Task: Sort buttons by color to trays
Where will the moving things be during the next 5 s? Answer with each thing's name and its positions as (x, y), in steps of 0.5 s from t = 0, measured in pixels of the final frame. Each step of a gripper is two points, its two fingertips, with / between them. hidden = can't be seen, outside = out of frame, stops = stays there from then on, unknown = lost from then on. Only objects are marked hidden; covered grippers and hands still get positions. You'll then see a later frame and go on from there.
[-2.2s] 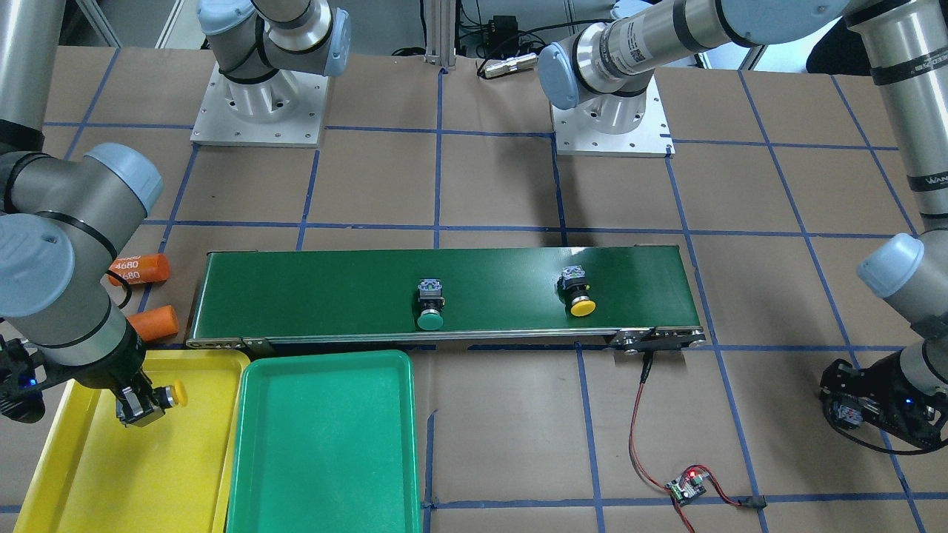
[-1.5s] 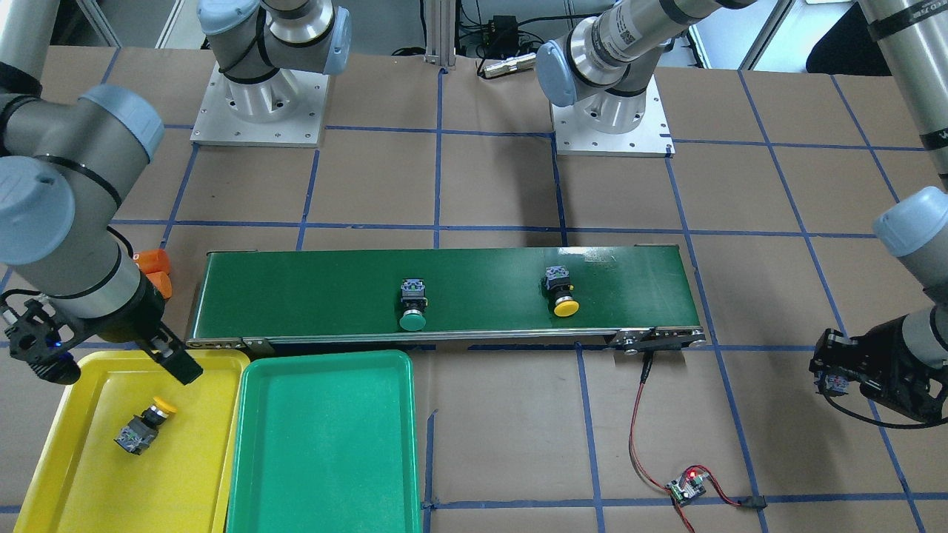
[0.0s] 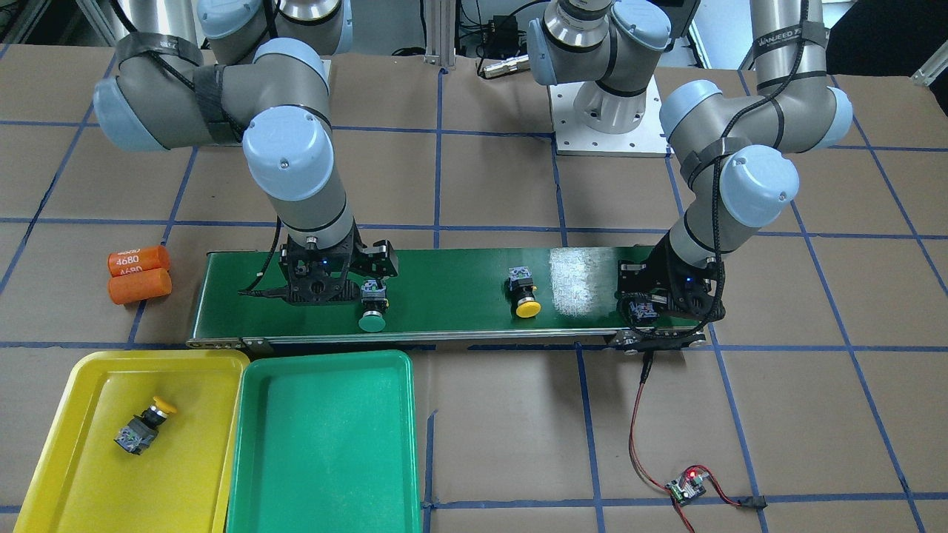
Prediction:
green push button: (373, 305) (359, 306) (344, 326) (329, 347) (324, 375) (324, 406) (324, 431) stops
yellow push button: (523, 292) (511, 292) (499, 292) (487, 293) (474, 293) (461, 293) (448, 293) (435, 293) (423, 294) hidden hidden
green push button: (641, 303) (628, 301) (615, 301) (602, 301) (590, 301) (577, 301) (565, 301) (552, 302) (540, 302) (528, 302) (516, 303)
robot's left gripper: (648, 304)/(622, 300) (656, 281)/(605, 272) (692, 260)/(634, 252) (724, 241)/(660, 242) (709, 236)/(644, 241) stops
robot's right gripper: (375, 283)/(317, 284) (381, 295)/(325, 297) (365, 300)/(339, 300) (356, 318)/(329, 318) (329, 397)/(300, 398) (331, 407)/(290, 408) (330, 368)/(262, 368) (359, 298)/(292, 301) (408, 291)/(348, 292) (422, 294)/(366, 295) (416, 294)/(370, 294)

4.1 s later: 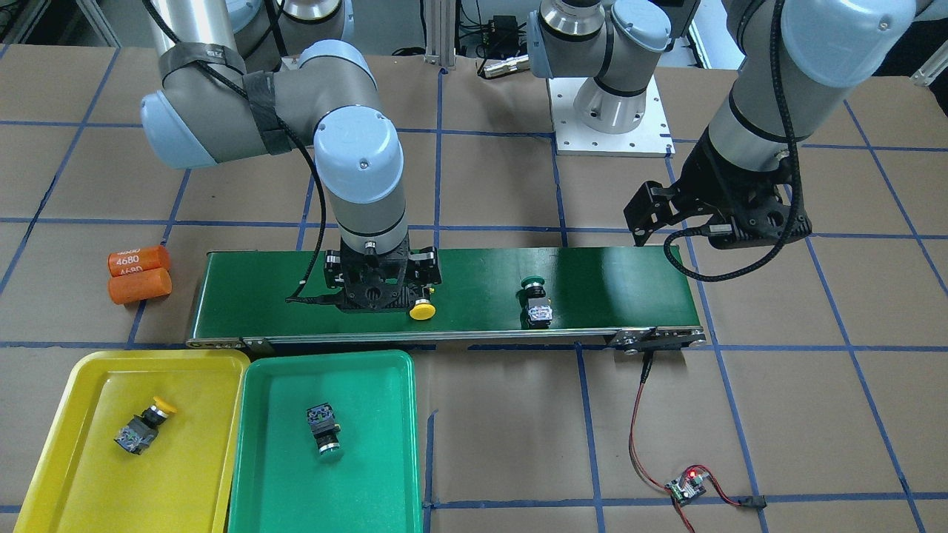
yellow push button: (419, 295) hidden hidden hidden hidden hidden (171, 432) (178, 446) stops
green push button: (536, 302) (524, 303) (513, 303) (501, 303) (489, 303) (477, 303) (465, 303) (452, 303) (439, 304) (428, 305) hidden
robot's left gripper: (704, 234)/(639, 240) (705, 234)/(639, 240) (705, 233)/(639, 240) (706, 231)/(639, 238) (701, 228)/(634, 234) (683, 219)/(615, 225) (679, 220)/(611, 227) (679, 220)/(611, 227) (685, 224)/(616, 231) stops
robot's right gripper: (413, 291)/(354, 292) (423, 295)/(367, 296) (407, 295)/(376, 294) (388, 299)/(362, 298) (278, 329)/(249, 323) (207, 398)/(179, 391) (190, 435)/(159, 428) (192, 439)/(129, 425) (200, 323)/(127, 309) (309, 283)/(239, 280) (377, 287)/(314, 289)

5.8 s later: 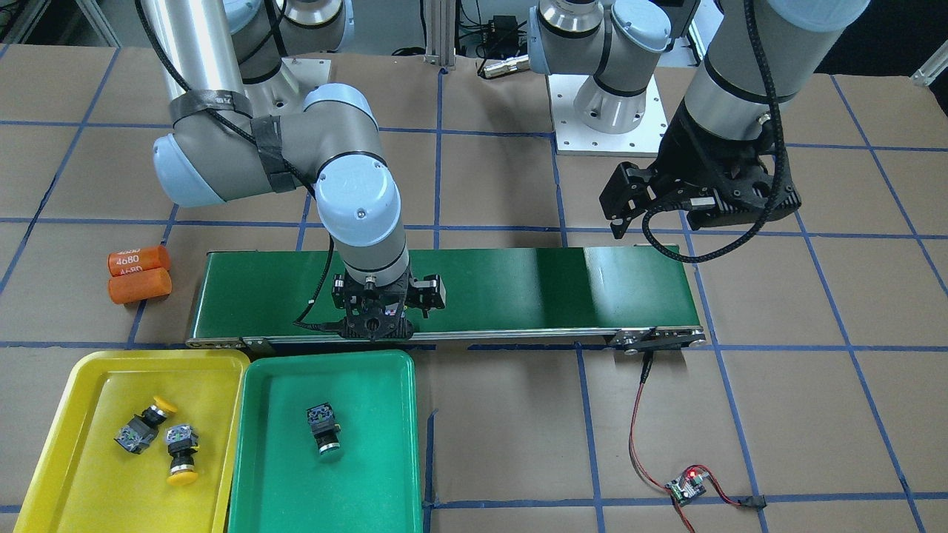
robot's right gripper: (420, 313)/(363, 312) (413, 322)/(367, 319) (396, 311)/(371, 308) (372, 333)/(346, 329) (352, 409)/(324, 404) (360, 445)/(327, 442) (359, 421)/(293, 417) (295, 290)/(222, 283) (280, 217)/(207, 209) (271, 206)/(200, 196) (268, 192)/(195, 182)

